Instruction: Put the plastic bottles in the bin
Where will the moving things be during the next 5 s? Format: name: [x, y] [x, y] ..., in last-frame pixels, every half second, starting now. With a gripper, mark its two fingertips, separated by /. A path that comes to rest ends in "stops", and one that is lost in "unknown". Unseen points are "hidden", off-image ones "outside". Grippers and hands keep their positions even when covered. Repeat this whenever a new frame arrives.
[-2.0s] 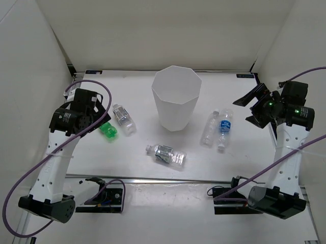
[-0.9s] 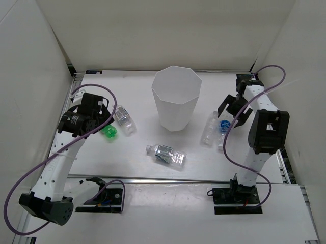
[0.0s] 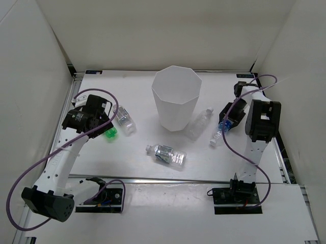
clear bottle with blue label: [224, 128] [245, 75] [217, 52] [183, 70] [174, 98] [179, 104] hidden hidden hidden hidden hidden
clear unlabelled bottle: [199, 124] [204, 127] [212, 126] [218, 123] [217, 124] [216, 124] [213, 125] [208, 127] [216, 121] [220, 60] [180, 60]
robot's left gripper: [88, 138]/[106, 128] [91, 138]/[108, 129] [92, 138]/[109, 128] [91, 142]/[108, 131] [91, 143]/[108, 133] [93, 144]/[110, 134] [91, 149]/[108, 139] [89, 150]/[106, 140] [90, 151]/[106, 141] [91, 151]/[108, 141] [94, 145]/[111, 136]
robot's right gripper: [220, 124]/[229, 130] [243, 64]/[252, 73] [210, 39]/[217, 45] [173, 57]/[186, 58] [208, 52]/[227, 57] [224, 106]/[238, 114] [207, 117]/[222, 122] [198, 124]/[211, 127] [212, 120]/[222, 123] [224, 45]/[233, 50] [169, 66]/[179, 66]

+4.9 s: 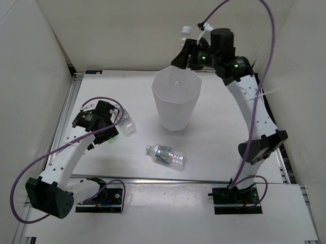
clear unlabelled bottle: [181, 56] [175, 79] [172, 95] [168, 100] [168, 100] [168, 100] [168, 100] [168, 100] [168, 100] [168, 100] [170, 101]
green bottle: [105, 128] [105, 128] [105, 128] [105, 128] [106, 129] [104, 130] [103, 127] [103, 127] [103, 117] [121, 69] [154, 52]
robot's left gripper: [94, 146]/[111, 137] [93, 147]/[110, 138] [90, 143]/[107, 133] [94, 136]/[107, 125] [100, 133]/[109, 125] [101, 131]/[107, 126] [94, 114]/[102, 104] [99, 132]/[108, 120] [101, 132]/[108, 124] [106, 66]/[111, 54] [154, 62]/[163, 55]
robot's right gripper: [173, 62]/[182, 63] [170, 65]/[187, 65] [186, 67]/[204, 67] [186, 81]/[204, 81] [190, 88]/[208, 87] [190, 90]/[208, 88] [190, 92]/[207, 90] [192, 95]/[210, 93] [192, 98]/[210, 96] [196, 97]/[215, 95] [225, 77]/[244, 82]

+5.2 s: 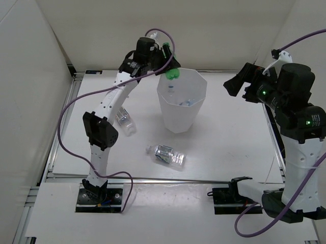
clear bottle with blue label: [185, 106] [195, 110] [202, 113] [204, 116] [204, 116] [201, 114] [186, 101] stops
clear unlabelled bottle: [172, 102] [182, 106] [187, 111] [190, 116] [190, 116] [187, 115] [172, 104] stops
green bottle: [170, 62] [180, 71] [190, 81] hidden hidden hidden hidden hidden hidden hidden hidden
clear bottle with white, blue and orange label: [124, 119] [124, 119] [124, 119] [124, 119] [124, 119] [124, 119] [124, 119] [124, 119] [124, 119] [127, 76] [141, 36]
white octagonal bin: [181, 100] [192, 105] [199, 108] [201, 112] [201, 112] [198, 110] [182, 98] stops
robot's left gripper: [170, 70]/[180, 66] [175, 77]/[188, 76] [182, 84]/[200, 88] [166, 71]/[187, 74] [118, 82]/[139, 78] [106, 121]/[124, 114] [107, 126]/[123, 118] [118, 116]/[132, 109] [121, 123]/[128, 119] [118, 83]/[126, 76] [154, 45]/[162, 40]
robot's right gripper: [226, 83]/[245, 88] [227, 88]/[247, 93] [223, 91]/[242, 96] [224, 97]/[238, 103] [226, 135]/[226, 135] [210, 134]/[210, 134] [197, 114]/[197, 114] [213, 106]/[213, 106] [216, 106]/[216, 106] [216, 105]/[216, 105] [226, 104]/[226, 104]

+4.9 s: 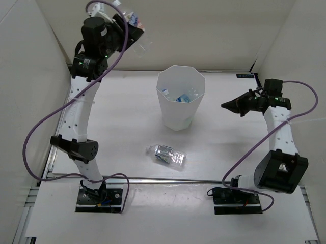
clear bottle with white, blue and orange label: [133, 26] [169, 69] [180, 91] [179, 94] [179, 94] [179, 94] [179, 94] hidden [179, 94] [178, 94] [176, 94]
clear bottle with dark label: [167, 155] [167, 155] [167, 155] [167, 155] [167, 155] [166, 156] [158, 150] [143, 94] [190, 52] [181, 79] [186, 86]
robot's left gripper: [135, 38]/[143, 31] [179, 80]/[190, 78] [161, 61]/[180, 59] [90, 104]/[109, 93] [88, 132]/[107, 122] [82, 139]/[100, 128] [80, 138]/[99, 127] [78, 138]/[97, 127] [80, 137]/[99, 127] [80, 137]/[99, 126] [81, 130]/[101, 120]
robot's right gripper: [222, 105]/[222, 105] [228, 107]/[229, 109] [228, 110]/[229, 113] [197, 111]/[208, 110] [169, 160]/[180, 145] [164, 160]/[172, 146] [159, 157]/[164, 150] [138, 100]/[147, 92] [184, 57]/[196, 53] [174, 81]/[188, 78] [191, 54]/[212, 54]

